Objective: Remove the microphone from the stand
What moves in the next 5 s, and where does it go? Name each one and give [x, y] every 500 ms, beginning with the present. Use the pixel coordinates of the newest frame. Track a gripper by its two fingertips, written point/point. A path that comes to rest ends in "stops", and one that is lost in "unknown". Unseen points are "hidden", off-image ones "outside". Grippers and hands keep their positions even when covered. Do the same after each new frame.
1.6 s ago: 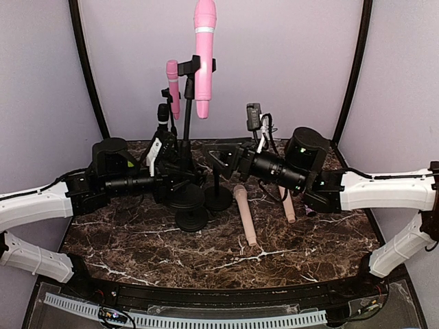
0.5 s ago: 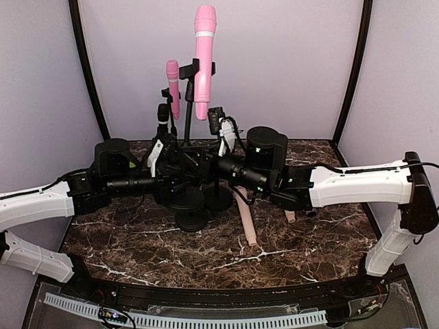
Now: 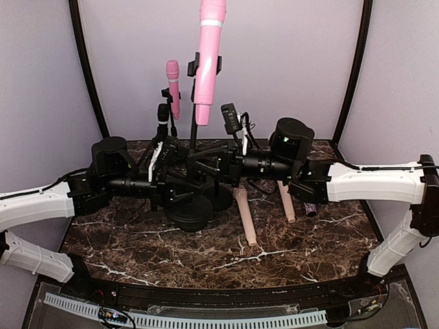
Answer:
pink microphone: [208, 59] [199, 60] [191, 61] [191, 62] [195, 66] [202, 68] [207, 64] [198, 97] [208, 108] [220, 117] [229, 143]
black microphone stand with wide clamp: [193, 148] [186, 145] [178, 143] [178, 143] [182, 146] [186, 150] [193, 154] [184, 163] [191, 170] [196, 180] [204, 200]
robot's left gripper: [199, 186]/[200, 190] [192, 183]/[193, 187] [182, 174]/[185, 177] [183, 175]/[185, 178] [187, 177]/[189, 180] [189, 181]/[192, 185] [199, 190]/[199, 194] [191, 177]/[193, 180] [194, 184]/[196, 187] [201, 194]/[203, 199] [212, 211]/[214, 216]
robot's right gripper: [190, 159]/[191, 155] [212, 151]/[218, 144] [176, 152]/[187, 148] [170, 156]/[183, 153] [167, 155]/[178, 151] [174, 155]/[180, 153] [182, 164]/[185, 158] [221, 140]/[234, 130] [214, 127]/[231, 118] [206, 132]/[214, 125] [218, 159]/[223, 152]

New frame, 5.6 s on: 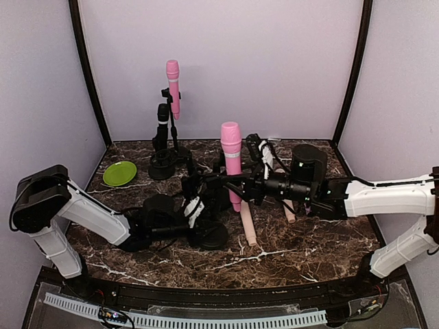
pink microphone: [233, 164] [225, 176] [223, 180] [218, 182] [218, 182] [219, 182] [220, 184] [228, 184] [250, 175] [268, 190] [273, 205]
black microphone stand with wide clamp: [212, 212] [217, 223] [215, 227] [215, 228] [215, 228] [215, 228] [215, 228] [215, 228] [218, 224] [221, 215] [222, 211]
robot's left gripper: [219, 221]/[221, 225] [210, 221]/[219, 235] [192, 212]/[202, 229] [193, 184]/[203, 207] [202, 197]/[209, 220] [206, 198]/[212, 221] [208, 198]/[213, 214] [210, 202]/[212, 211] [213, 197]/[216, 206] [214, 182]/[218, 190] [208, 172]/[218, 189]
robot's right gripper: [222, 181]/[228, 173] [218, 191]/[225, 182] [216, 197]/[225, 184] [212, 191]/[227, 171] [200, 174]/[213, 157] [202, 172]/[212, 161] [203, 171]/[212, 160] [211, 178]/[221, 168] [240, 150]/[252, 146] [258, 166]/[270, 165] [262, 183]/[274, 182]

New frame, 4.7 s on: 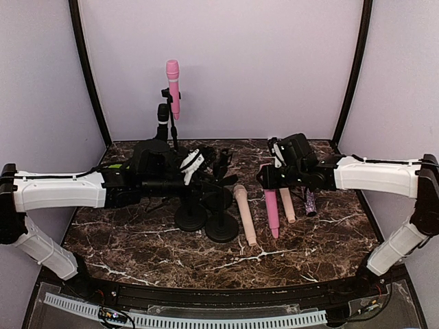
pink microphone: [270, 200] [274, 208] [272, 212] [268, 214] [264, 215] [265, 214] stops
black microphone: [163, 133] [163, 133] [163, 133] [163, 133] [163, 133] [163, 133] [162, 132] [155, 129] [133, 124] [145, 145] [186, 188]
short black microphone stand: [161, 159] [161, 159] [161, 159] [161, 159] [161, 159] [161, 159] [161, 159] [156, 157] [135, 153] [147, 183] [180, 229]
robot's left gripper: [214, 180]/[219, 189] [202, 151]/[216, 171] [148, 126]/[166, 136] [129, 135]/[147, 139] [135, 144]/[150, 146] [145, 138]/[155, 140] [154, 142]/[158, 143] [153, 141]/[157, 142] [127, 134]/[132, 135] [136, 161]/[140, 164] [173, 205]/[174, 209]
robot's right gripper: [259, 177]/[271, 176] [263, 184]/[274, 185] [263, 187]/[277, 188] [261, 181]/[277, 183] [267, 159]/[284, 162] [271, 164]/[288, 167] [272, 165]/[288, 168] [274, 166]/[290, 169] [280, 159]/[296, 163] [281, 154]/[297, 158] [281, 148]/[298, 153]

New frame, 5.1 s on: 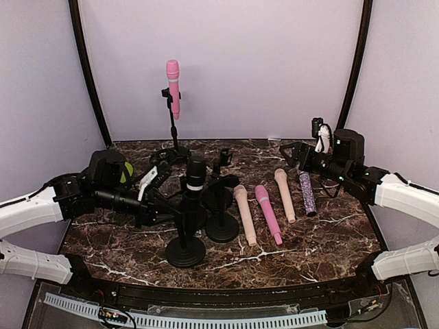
black microphone: [193, 195] [199, 198] [202, 200] [200, 200] [198, 200] [198, 200] [198, 200] [198, 200] [201, 201] [204, 199] [205, 197]
short black microphone stand: [185, 236] [191, 234] [194, 233] stops
robot's left gripper: [178, 210]/[179, 214] [188, 215]/[190, 220] [190, 211]/[192, 216] [189, 212]/[192, 217] [184, 214]/[186, 219] [184, 214]/[186, 219] [185, 214]/[187, 219] [186, 214]/[188, 219] [188, 215]/[190, 220] [191, 213]/[194, 218] [192, 213]/[195, 218]
robot's right gripper: [281, 148]/[298, 153] [283, 150]/[299, 155] [277, 150]/[293, 155] [231, 153]/[244, 146] [188, 169]/[207, 159] [182, 183]/[202, 173] [184, 185]/[198, 178] [186, 185]/[198, 178] [191, 187]/[201, 179] [196, 179]/[208, 174] [196, 178]/[208, 172]

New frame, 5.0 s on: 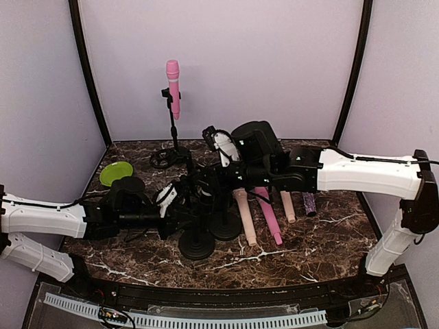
black microphone: [205, 197] [207, 199] [207, 199] [208, 196] [208, 195] [208, 193] [208, 192] [209, 190] [213, 176] [230, 145] [271, 110]
robot's left gripper: [192, 213]/[195, 218] [193, 214]/[195, 219] [193, 214]/[195, 219] [193, 212]/[196, 218] [194, 211]/[196, 217] [194, 211]/[196, 217] [193, 212]/[196, 217] [193, 212]/[196, 217] [193, 211]/[196, 216] [193, 211]/[195, 217] [183, 199]/[194, 216]
robot's right gripper: [196, 178]/[208, 172] [197, 182]/[207, 175] [198, 180]/[208, 173] [201, 174]/[212, 168] [201, 167]/[213, 161] [200, 166]/[212, 161] [199, 169]/[208, 161] [201, 168]/[210, 160] [204, 154]/[216, 148] [213, 119]/[225, 115] [262, 82]/[277, 81]

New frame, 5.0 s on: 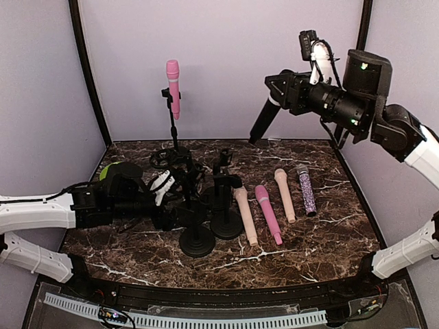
black microphone: [270, 108] [294, 148] [282, 192] [280, 200] [272, 202] [270, 204] stops
pink microphone: [174, 88] [174, 88] [174, 88] [174, 88] [174, 88] [174, 88] [174, 88] [174, 88] [174, 88] [166, 87] [155, 84]
tall black microphone stand: [174, 130] [174, 130] [174, 130] [174, 130] [174, 130] [174, 130] [174, 130] [174, 130] [174, 130] [165, 130] [150, 130]
robot's left gripper: [182, 197]/[193, 214] [145, 137]/[161, 149] [138, 161]/[154, 171] [139, 160]/[154, 171] [138, 159]/[154, 171] [137, 151]/[154, 162] [149, 125]/[163, 127] [159, 128]/[168, 129] [167, 123]/[173, 124] [175, 121]/[177, 122] [173, 122]/[175, 122]
robot's right gripper: [267, 80]/[282, 79] [282, 125]/[296, 123] [268, 172]/[280, 168] [265, 179]/[277, 178] [258, 180]/[271, 180] [256, 166]/[274, 166] [265, 148]/[282, 150] [279, 128]/[295, 131] [279, 125]/[295, 128] [275, 130]/[293, 133] [276, 130]/[295, 134]

